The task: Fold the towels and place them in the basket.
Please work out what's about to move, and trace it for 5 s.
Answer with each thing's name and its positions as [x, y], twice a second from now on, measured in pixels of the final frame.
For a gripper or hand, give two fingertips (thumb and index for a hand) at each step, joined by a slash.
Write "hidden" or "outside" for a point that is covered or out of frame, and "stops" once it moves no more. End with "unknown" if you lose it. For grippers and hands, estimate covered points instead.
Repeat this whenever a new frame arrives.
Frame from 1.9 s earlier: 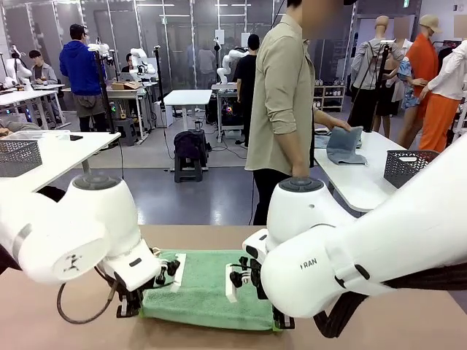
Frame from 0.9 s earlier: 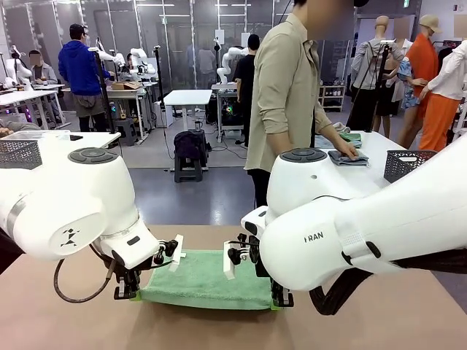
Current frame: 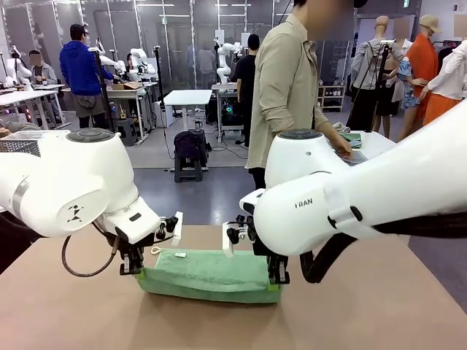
green towel with loop: [212, 277] [212, 271] [212, 269] stops
gray towel: [349, 157] hidden hidden hidden hidden [367, 180] [370, 187] stops
hand on the left: outside outside outside outside outside [381, 181]/[385, 187] [382, 188]/[384, 194] [376, 191]/[376, 198] [360, 190]/[358, 196] outside outside
robot's left gripper: [140, 273]/[140, 272] [145, 256]/[145, 255] [148, 248]/[148, 247] [149, 248]/[149, 247] [155, 248]/[156, 247] [160, 246]/[160, 245] [157, 248]/[157, 247] [165, 247]/[165, 247] [164, 249]/[164, 248] [166, 247]/[166, 234] [168, 237]/[165, 217]
robot's right gripper: [271, 287]/[272, 288] [273, 260]/[273, 262] [270, 253]/[270, 254] [270, 253]/[270, 254] [264, 252]/[264, 253] [260, 250]/[260, 251] [265, 249]/[265, 250] [264, 249]/[264, 249] [264, 248]/[264, 249] [263, 238]/[263, 249] [261, 219]/[260, 240]

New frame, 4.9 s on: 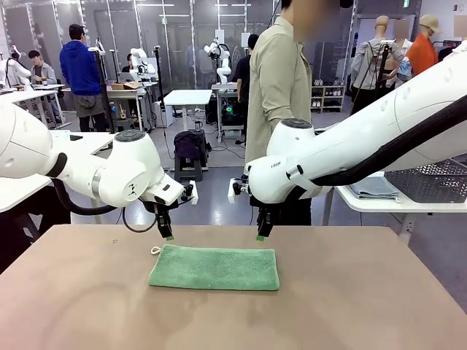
blue-gray towel: hidden hidden hidden hidden [323, 141] [323, 141] [323, 141] [323, 140] [324, 139] [341, 126] [323, 129]
hand on the left: outside [322, 187]/[316, 192] outside [310, 196]/[305, 201] [305, 183]/[300, 186] [302, 177]/[296, 180] outside outside [314, 148]/[310, 153] [328, 134]/[325, 141] [334, 114]/[334, 119]
hand on the right: outside outside outside outside [311, 132]/[315, 132] outside [333, 132]/[341, 128] [328, 136]/[336, 133] [330, 134]/[338, 132] [336, 107]/[342, 104] [323, 103]/[329, 101]
robot's left gripper: [168, 238]/[166, 218] [150, 231]/[151, 210] [114, 219]/[126, 201] [105, 215]/[119, 197] [87, 218]/[101, 203] stops
robot's right gripper: [261, 220]/[259, 240] [278, 220]/[275, 239] [311, 205]/[292, 211] [305, 235]/[279, 228] [305, 235]/[279, 228] [304, 241]/[275, 233] [289, 262]/[257, 251] [282, 265]/[251, 254] [283, 269]/[252, 259] [283, 270]/[253, 261] [281, 272]/[257, 266]

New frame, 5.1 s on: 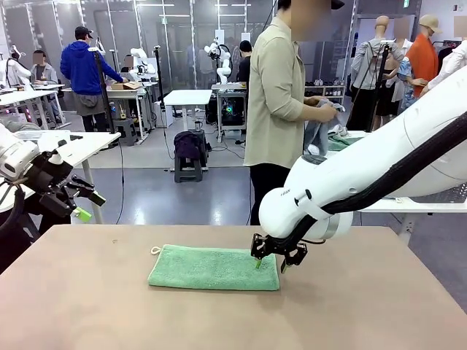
green towel with loop: [215, 268] [215, 268] [215, 268] [215, 268] [215, 268] [217, 268] [221, 268] [229, 267] [224, 267] [215, 265] [210, 264]
blue-gray towel: [320, 129] [317, 130] [318, 135] [321, 142] [322, 147] [341, 138] [369, 127] hidden hidden hidden hidden
hand on the left: [335, 110]/[336, 114] [332, 97]/[334, 100] [337, 97]/[339, 100] [347, 105]/[349, 109] [348, 114]/[350, 118] [367, 107]/[369, 112] [369, 111]/[371, 117] [336, 150]/[338, 157] outside outside outside
hand on the right: [320, 102]/[327, 100] outside outside [325, 105]/[329, 106] [325, 109]/[331, 110] [341, 104]/[348, 104] [343, 107]/[350, 107] [317, 136]/[321, 139] outside outside outside
robot's right gripper: [281, 272]/[257, 266] [279, 274]/[258, 269] [278, 273]/[260, 269] [275, 274]/[262, 272] [271, 274]/[267, 273] [271, 273]/[269, 273] [277, 265]/[276, 265] [284, 257]/[283, 257] [270, 241]/[269, 241] [243, 228]/[242, 228] [220, 232]/[218, 233]

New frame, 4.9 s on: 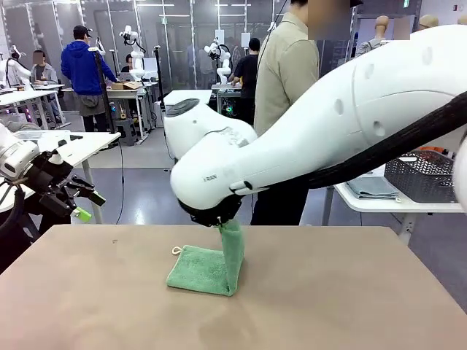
hand on the left: outside [374, 167]/[370, 173] outside outside outside outside [302, 192]/[293, 198] [305, 192]/[296, 198] outside outside outside
robot's right gripper: [224, 230]/[223, 230] [203, 242]/[201, 242] [187, 251]/[186, 252] [185, 259]/[179, 260] [195, 244]/[174, 246] [199, 249]/[171, 249] [256, 242]/[227, 239] [271, 242]/[242, 235] stops

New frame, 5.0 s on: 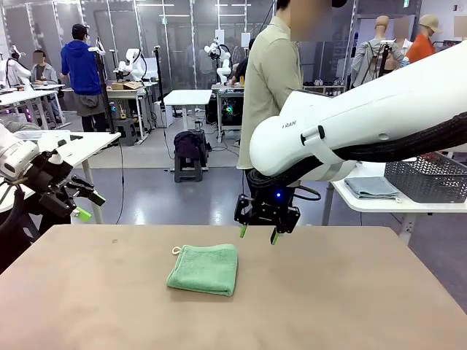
green towel with loop: [204, 270] [204, 270] [204, 270] [204, 270] [204, 270] [204, 270] [204, 270] [204, 270] [227, 262] [265, 249] [313, 238]
robot's right gripper: [271, 242]/[242, 235] [252, 259]/[225, 250] [243, 276]/[218, 265] [243, 273]/[218, 263] [236, 270]/[224, 265] [229, 268]/[229, 267] [230, 268]/[229, 267] [230, 268]/[229, 267] [248, 256]/[247, 256] [287, 241]/[285, 241] [334, 229]/[333, 229]

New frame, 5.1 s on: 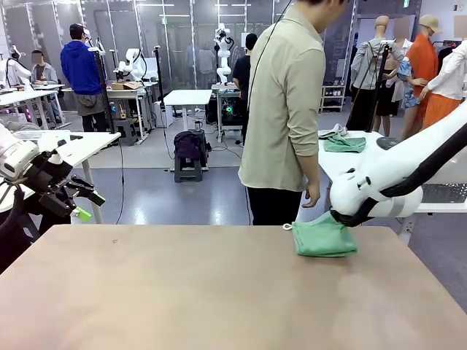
green towel with loop: [323, 236] [345, 235] [347, 236] stops
off-white towel: [331, 132] [331, 132] [329, 128] [328, 124] [328, 112] [327, 106] [309, 116] [280, 135] [243, 165] [228, 187] [221, 193]
hand on the left: [307, 198]/[304, 206] [305, 189]/[298, 193] [304, 180]/[297, 184] [302, 172]/[296, 175] [315, 140]/[309, 146] [323, 113]/[321, 119] [304, 107]/[305, 114] [269, 114]/[271, 121] [229, 136]/[231, 142] [191, 144]/[191, 152] [170, 132]/[167, 140]
hand on the right: outside [317, 130]/[323, 129] [319, 120]/[322, 121] [321, 109]/[322, 113] [322, 91]/[323, 95] [318, 83]/[321, 87] [300, 88]/[302, 93] [275, 98]/[273, 105] [255, 122]/[253, 131] [271, 148]/[268, 156] [283, 145]/[281, 155]
robot's left gripper: [88, 218]/[102, 202] [88, 218]/[102, 202] [88, 218]/[102, 202] [88, 218]/[102, 202] [88, 218]/[102, 202] [88, 218]/[102, 202] [88, 218]/[102, 202] [88, 218]/[102, 202] [88, 218]/[102, 202] [76, 197]/[90, 181] [56, 171]/[72, 156]
robot's right gripper: [342, 229]/[341, 228] [366, 228]/[364, 228] [376, 231]/[362, 230] [387, 219]/[365, 218] [412, 214]/[387, 213] [420, 230]/[392, 230] [420, 230]/[392, 230] [420, 230]/[393, 230] [420, 229]/[393, 229] [445, 200]/[414, 200] outside/[439, 166]

